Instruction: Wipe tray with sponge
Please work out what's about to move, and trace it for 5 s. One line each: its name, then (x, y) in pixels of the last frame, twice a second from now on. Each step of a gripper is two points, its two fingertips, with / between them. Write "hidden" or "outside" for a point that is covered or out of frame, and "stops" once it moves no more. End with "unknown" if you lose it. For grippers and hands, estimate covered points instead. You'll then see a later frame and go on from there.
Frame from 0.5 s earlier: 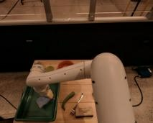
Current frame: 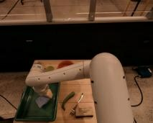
blue sponge: (43, 101) (43, 102) (43, 102) (43, 101) (41, 98) (36, 99) (37, 98) (38, 97) (38, 99) (37, 104) (46, 101)
robot's right gripper: (44, 98)/(42, 97) (44, 98)/(42, 98) (44, 99)/(42, 98) (44, 98)/(43, 97) (43, 94)/(41, 93) (35, 99)/(33, 99) (43, 99)/(41, 99) (44, 93)/(42, 93) (34, 95)/(33, 95) (37, 101)/(35, 102) (46, 96)/(45, 96)

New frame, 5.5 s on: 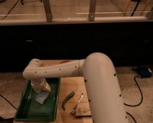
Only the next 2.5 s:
blue sponge: (42, 97) (37, 102) (46, 104) (46, 102) (47, 101) (47, 99)
robot's right gripper: (41, 94)/(39, 94) (37, 100)/(35, 100) (47, 100)/(45, 100) (47, 96)/(45, 96) stops

